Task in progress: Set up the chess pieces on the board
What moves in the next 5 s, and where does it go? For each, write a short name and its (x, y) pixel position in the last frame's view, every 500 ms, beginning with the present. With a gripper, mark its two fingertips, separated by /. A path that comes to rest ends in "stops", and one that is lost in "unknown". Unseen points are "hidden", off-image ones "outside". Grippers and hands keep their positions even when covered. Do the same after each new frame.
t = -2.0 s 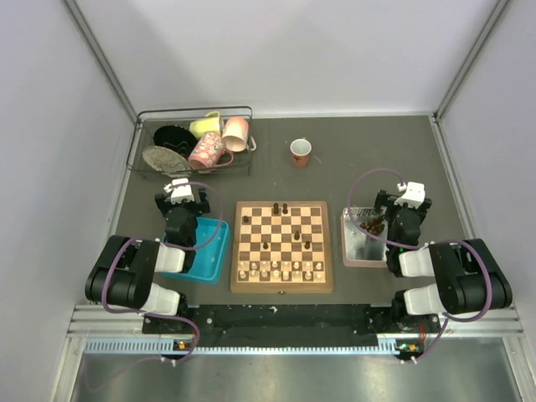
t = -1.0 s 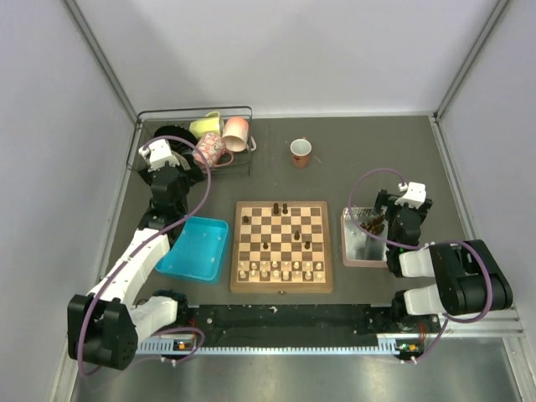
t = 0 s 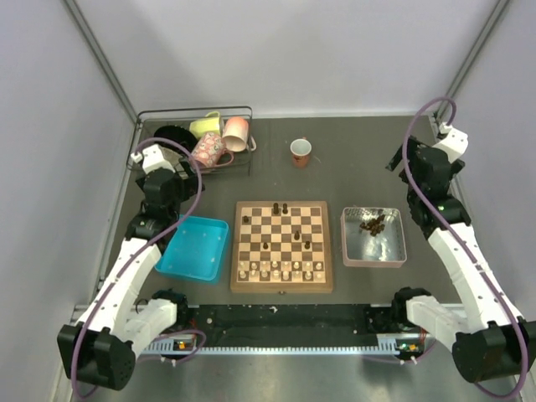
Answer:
robot's left gripper: (168, 186)/(195, 174) (203, 192)/(231, 189) (208, 201)/(236, 200) (210, 205)/(237, 205) stops
robot's right gripper: (399, 155)/(430, 169) (375, 175)/(401, 183) (320, 211)/(338, 209) (305, 236)/(320, 233) (304, 242)/(314, 240) (307, 241)/(311, 240) (309, 207)/(314, 206) (306, 237)/(315, 235) (308, 244)/(317, 242) stops

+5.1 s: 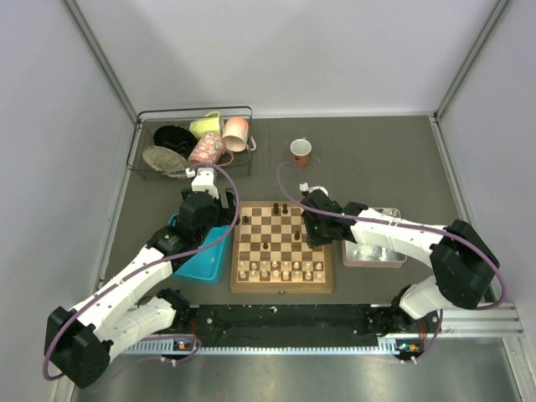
dark chess rook: (312, 245) hidden (315, 210) (315, 210) (315, 209) (315, 209) hidden hidden hidden hidden hidden
robot's right gripper: (309, 241)/(312, 241) (312, 209)/(314, 208) (312, 207)/(314, 207) (316, 208)/(318, 207) (314, 206)/(317, 206) (312, 207)/(319, 206) (312, 198)/(322, 196) (302, 212)/(324, 203) (297, 223)/(309, 219) (293, 232)/(301, 230) (296, 234)/(299, 233)

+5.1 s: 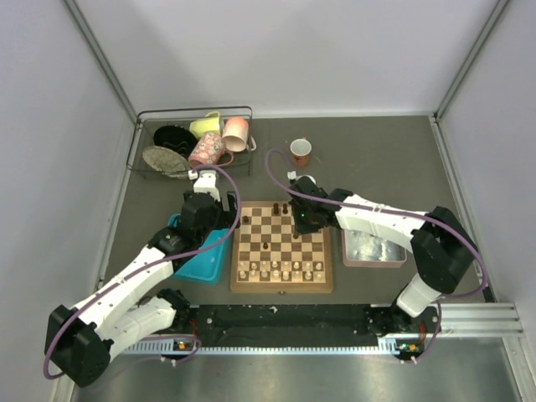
dark chess knight: (296, 234) (296, 207) (306, 210) (305, 209) (305, 209) (305, 209) hidden hidden hidden hidden hidden
robot's left gripper: (210, 209)/(237, 209) (211, 209)/(237, 209) (211, 209)/(238, 210) (211, 209)/(238, 210) (211, 210)/(238, 210) (211, 210)/(238, 211) (211, 209)/(236, 209) (207, 211)/(230, 208) (203, 215)/(225, 210) stops
robot's right gripper: (297, 231)/(299, 231) (298, 204)/(299, 204) (307, 207)/(308, 207) (307, 207)/(308, 207) (304, 207)/(309, 206) (302, 203)/(310, 202) (299, 203)/(314, 202) (268, 237)/(277, 234) (263, 244)/(273, 241) (264, 244)/(270, 242) (267, 242)/(268, 241)

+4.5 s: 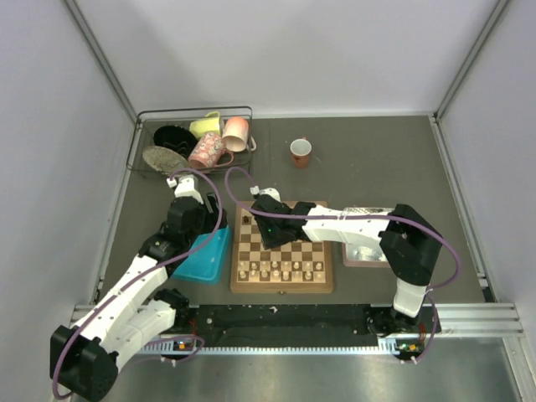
robot's left gripper: (203, 216)/(224, 211) (203, 216)/(224, 212) (203, 216)/(224, 212) (202, 218)/(225, 213) (202, 218)/(225, 213) (202, 218)/(225, 213) (202, 218)/(225, 213) (202, 218)/(225, 213) (206, 218)/(228, 215) (213, 215)/(235, 213) (211, 216)/(233, 214)
robot's right gripper: (265, 244)/(270, 242) (267, 241)/(269, 241) (308, 221)/(310, 221) (319, 218)/(321, 218) (318, 218)/(320, 218) (315, 219)/(322, 218) (313, 219)/(320, 218) (311, 216)/(318, 215) (318, 205)/(326, 205) (317, 211)/(326, 210) (314, 216)/(322, 216)

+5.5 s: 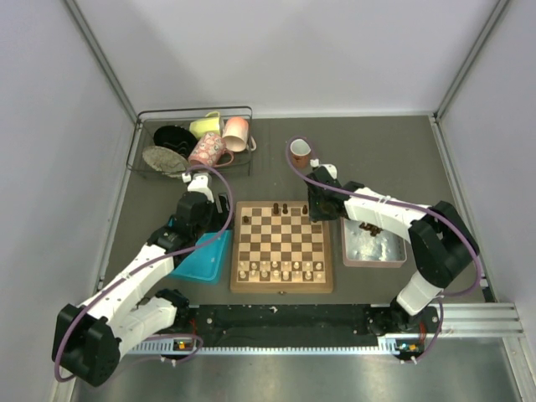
robot's left gripper: (211, 216)/(233, 214) (210, 216)/(233, 215) (210, 216)/(232, 215) (211, 217)/(233, 216) (231, 212)/(249, 213) (240, 212)/(250, 213) (241, 215)/(247, 216) (245, 216)/(247, 217) (290, 212)/(292, 213) (300, 216)/(302, 216) (293, 218)/(303, 220)
robot's right gripper: (313, 216)/(322, 215) (314, 215)/(323, 215) (315, 215)/(323, 214) (314, 210)/(322, 209) (330, 195)/(341, 195) (341, 201)/(352, 201) (341, 201)/(352, 201) (342, 201)/(352, 201) (349, 203)/(360, 203) (354, 204)/(365, 205) (353, 204)/(365, 205)

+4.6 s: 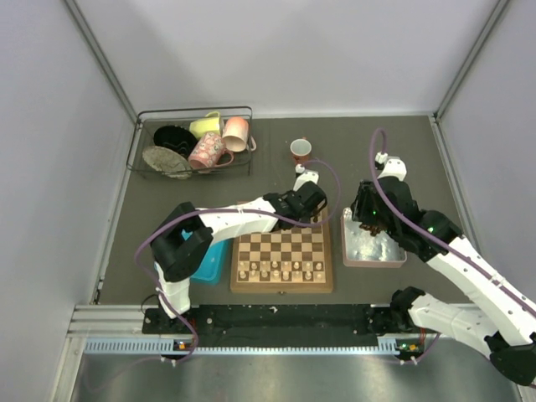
robot's left gripper: (300, 217)/(302, 217) (292, 218)/(302, 220) (260, 201)/(270, 202) (214, 208)/(224, 206) (215, 211)/(224, 209) stops
robot's right gripper: (354, 204)/(365, 205) (353, 205)/(365, 205) (339, 206)/(351, 206) (303, 218)/(313, 217) (297, 223)/(305, 221) (297, 222)/(302, 222) (300, 220)/(303, 220) (304, 218)/(307, 218) stops

